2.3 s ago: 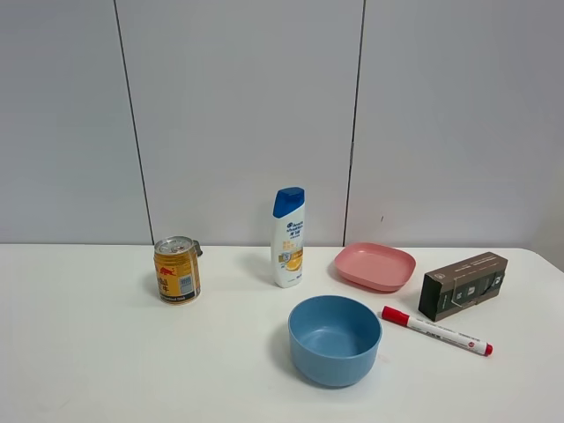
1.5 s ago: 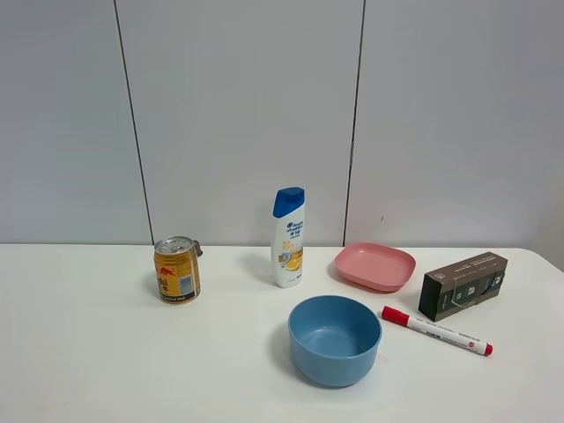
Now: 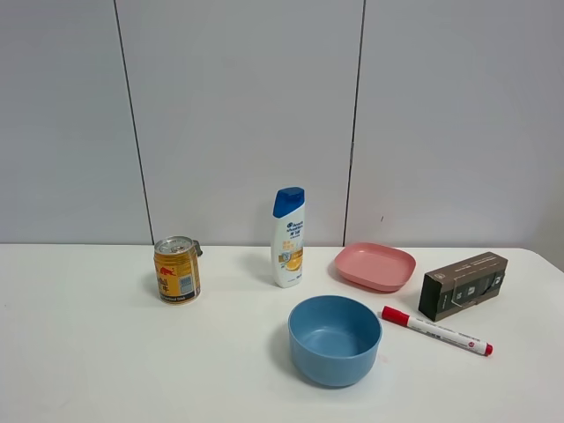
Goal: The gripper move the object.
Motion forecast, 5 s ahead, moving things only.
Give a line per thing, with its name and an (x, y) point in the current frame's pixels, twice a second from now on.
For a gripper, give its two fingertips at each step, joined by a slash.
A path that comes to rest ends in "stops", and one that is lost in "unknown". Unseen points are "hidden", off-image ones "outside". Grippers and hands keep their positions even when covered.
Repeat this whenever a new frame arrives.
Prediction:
gold Red Bull can: (177, 270) (177, 270) (177, 270) (177, 270) (177, 270) (177, 270) (177, 270) (177, 270) (176, 269) (175, 268) (169, 209)
black robot gripper: outside (49, 143)/(48, 137) (101, 184)/(98, 179) (154, 226)/(151, 222) (182, 222)/(166, 213) (197, 231)/(182, 221) (202, 259)/(187, 244) (207, 260)/(191, 246) (208, 263)/(192, 248) (204, 266)/(191, 249) (198, 200)/(181, 183)

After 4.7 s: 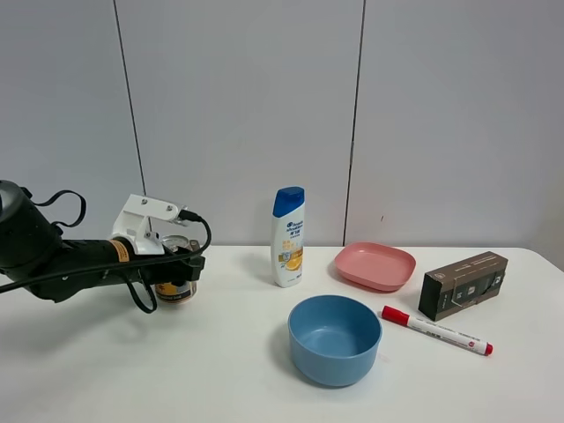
gold Red Bull can: (175, 268) (165, 176) (175, 109) (236, 168) (298, 227) (332, 288) (335, 300) (334, 310) (335, 317) (335, 323) (336, 329)
black robot gripper: (204, 265)/(191, 249) (195, 163)/(176, 147) (211, 92)/(199, 67) (277, 159)/(264, 135) (342, 226)/(329, 203) (375, 298)/(362, 267) (374, 319)/(364, 284) (373, 336)/(366, 300) (372, 344)/(370, 310) (379, 318)/(376, 290) (389, 277)/(383, 256)

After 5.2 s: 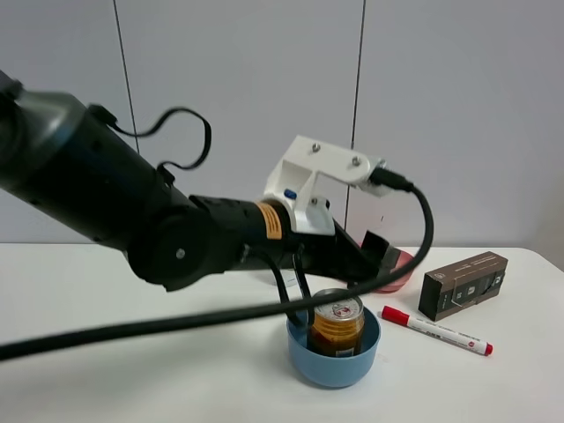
black robot gripper: (392, 264)/(385, 245) (359, 207)/(350, 171) (264, 245)/(258, 192) (97, 218)/(90, 163) outside outside outside outside outside outside outside

